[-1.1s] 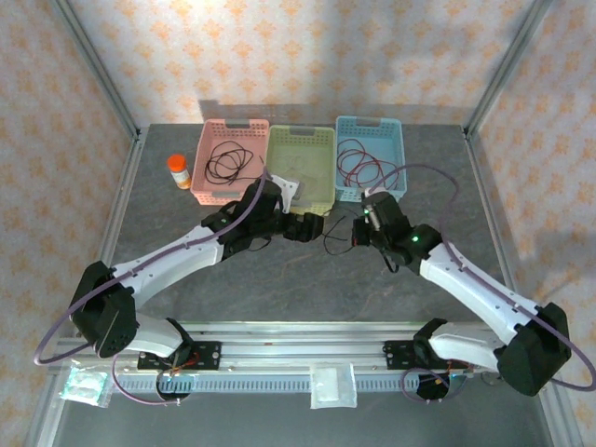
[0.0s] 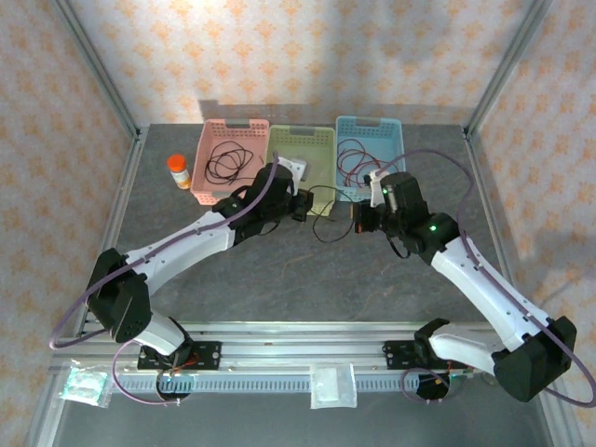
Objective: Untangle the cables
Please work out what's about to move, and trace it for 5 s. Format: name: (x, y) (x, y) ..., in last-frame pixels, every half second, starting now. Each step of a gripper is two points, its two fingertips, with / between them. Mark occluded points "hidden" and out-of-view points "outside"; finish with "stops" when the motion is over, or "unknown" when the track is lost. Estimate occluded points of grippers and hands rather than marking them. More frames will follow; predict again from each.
thin black cable: (331, 213) (311, 187) (292, 160) (258, 129) (244, 125) (242, 148) (242, 155) stops
robot's left gripper: (310, 196)/(311, 196) (299, 171)/(299, 171) (272, 150)/(272, 150) (238, 126)/(238, 125) (224, 119)/(224, 119) (229, 148)/(229, 148) (214, 155)/(232, 148) (214, 163)/(248, 156) (173, 210)/(202, 193) (156, 213)/(188, 197) (161, 216)/(194, 206)
robot's right gripper: (355, 208)/(355, 208) (339, 191)/(360, 192) (349, 171)/(367, 177) (321, 176)/(349, 179) (307, 186)/(335, 184) (308, 189)/(337, 187) (315, 189)/(345, 188) (354, 190)/(387, 196) (397, 196)/(431, 208) (418, 208)/(449, 224) (415, 204)/(446, 218)

